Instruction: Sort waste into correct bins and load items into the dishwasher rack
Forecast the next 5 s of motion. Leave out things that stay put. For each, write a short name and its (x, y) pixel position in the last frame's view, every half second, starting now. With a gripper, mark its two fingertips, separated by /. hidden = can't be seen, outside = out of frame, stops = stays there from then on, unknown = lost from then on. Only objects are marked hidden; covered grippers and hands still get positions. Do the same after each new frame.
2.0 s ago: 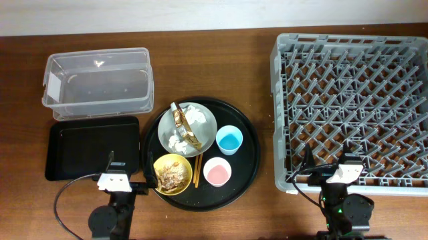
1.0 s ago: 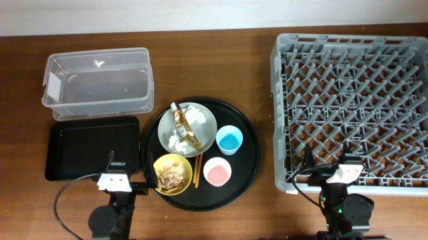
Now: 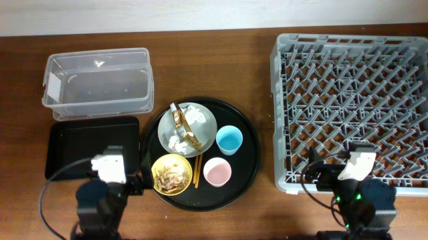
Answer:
gold snack wrapper: (185, 127) (183, 128) (183, 128) (181, 109) (179, 91) (145, 64) (123, 54) (129, 68) (132, 73) stops
small crumpled white tissue: (177, 144) (177, 144) (177, 144) hidden hidden hidden hidden (116, 91) (116, 91) (116, 91) hidden
large crumpled white tissue: (194, 115) (194, 115) (194, 115) (195, 116) (196, 116) (196, 116) (196, 116) (196, 116) (197, 117) (186, 115) (132, 97)
robot's left gripper: (112, 155)/(148, 155) (117, 140)/(152, 138) (166, 120)/(194, 125) (187, 128)/(188, 128) (177, 95)/(177, 95) (159, 71)/(159, 71) (113, 58)/(117, 57) (140, 77)/(156, 76) (189, 114)/(197, 116) (185, 111)/(185, 111) (113, 77)/(129, 74)

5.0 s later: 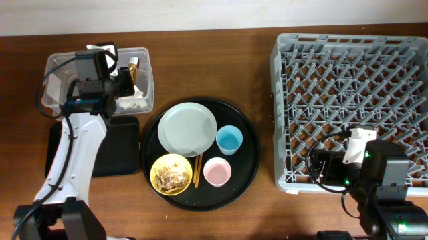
yellow bowl: (171, 174) (171, 174) (171, 174) (167, 173) (158, 166) (132, 141) (114, 132) (104, 127) (100, 125) (104, 128) (150, 125)
food scraps: (171, 177) (171, 177) (171, 177) (167, 176) (158, 170) (131, 147) (111, 142) (100, 148) (99, 153) stops
robot's left gripper: (113, 77)/(129, 74) (148, 123)/(165, 123) (180, 159)/(195, 159) (186, 174)/(188, 174) (186, 167)/(186, 167) (143, 131)/(143, 131) (120, 122)/(120, 122) (103, 119)/(103, 119) (97, 117)/(97, 117) (95, 116)/(95, 116) (163, 126)/(163, 126)

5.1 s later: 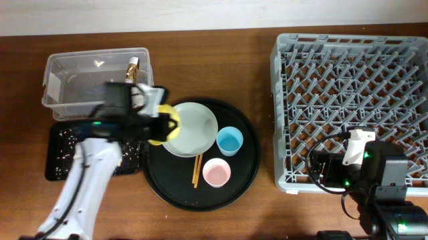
yellow bowl: (161, 125) (190, 129) (195, 129) stops
pink cup: (217, 173) (217, 173) (219, 177) (215, 158) (214, 123) (239, 128) (252, 134) (253, 135) (281, 129) (327, 120) (370, 114)
robot's left gripper: (177, 124)/(177, 124) (200, 127)/(209, 130) (204, 161)/(214, 166) (202, 179)/(202, 179) (202, 118)/(202, 118) (226, 128)/(226, 128) (239, 133)/(239, 133) (239, 134)/(239, 134) (239, 133)/(239, 133) (191, 129)/(203, 126) (152, 132)/(171, 129)
robot's right gripper: (311, 153)/(348, 156) (311, 154)/(348, 157) (311, 154)/(348, 157) (311, 155)/(348, 158) (280, 145)/(307, 141) (258, 152)/(259, 137) (258, 150)/(257, 135) (258, 146)/(257, 131) (258, 145)/(257, 132) (264, 138)/(273, 133) (376, 119)/(395, 130)

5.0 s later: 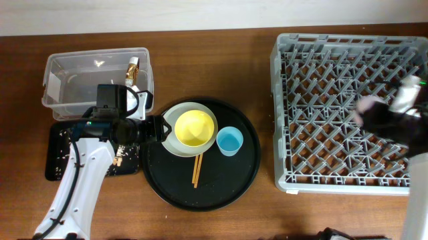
pink cup: (369, 112) (385, 137) (392, 151) (393, 151) (393, 151) (393, 151) hidden (393, 151) hidden (393, 151) (393, 151)
blue cup: (229, 141) (229, 141) (229, 141) (229, 141) (232, 151) (231, 117) (250, 109) (256, 110) (272, 107) (373, 100) (405, 109)
robot's left gripper: (153, 132)/(171, 129) (151, 133)/(171, 130) (158, 130)/(179, 128) (213, 135)/(231, 142) (222, 147)/(222, 147) (216, 97)/(216, 97) (238, 107)/(238, 107) (237, 108)/(237, 108) (220, 116)/(231, 117) (163, 125)/(184, 121) (160, 126)/(181, 122)
robot's right gripper: (368, 117)/(388, 126) (396, 137)/(415, 157) (359, 123)/(378, 142) (314, 122)/(340, 131) (316, 124)/(343, 134) (292, 115)/(315, 117) (254, 128)/(262, 112) (251, 125)/(255, 113) (261, 126)/(270, 118) (377, 112)/(397, 122) (395, 107)/(413, 121)

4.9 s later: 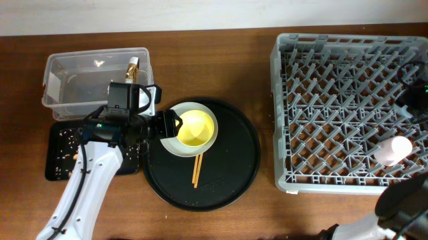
yellow bowl: (195, 128) (195, 128) (195, 128) (195, 130) (195, 133) (222, 100) (377, 54) hidden hidden hidden (422, 73)
blue cup: (408, 108) (386, 119) hidden hidden hidden (387, 117) stops
robot's left gripper: (160, 126)/(181, 122) (159, 126)/(181, 123) (130, 144)/(159, 136) (103, 158)/(135, 140) stops
robot's right gripper: (399, 105)/(417, 118) (377, 107)/(396, 123) (294, 92)/(317, 96) (210, 124)/(227, 120) (211, 132)/(214, 131) (227, 115)/(227, 115) (424, 54)/(425, 54) outside (393, 81)/(398, 82) (378, 73)/(390, 79) outside

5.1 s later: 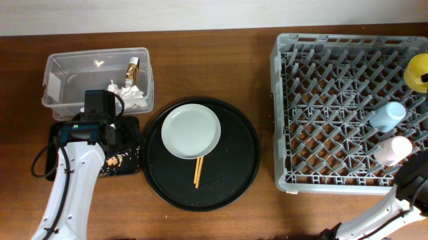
yellow bowl: (422, 73) (422, 72) (425, 62) (424, 61) (416, 64) (407, 65) (398, 66) (387, 69) (377, 71) stops
pale grey plate: (191, 131) (191, 131) (191, 131) (191, 131) (191, 131) (191, 131) (191, 131) (191, 131) (191, 131) (205, 128) (262, 77)
robot's right gripper: (425, 80)/outside (427, 85)/outside outside outside (412, 69)/(412, 69) (411, 70)/(412, 70) (382, 82)/(395, 85) (270, 95)/(293, 96) (214, 140)/(228, 140) (221, 142)/(221, 142) (341, 72)/(342, 72)

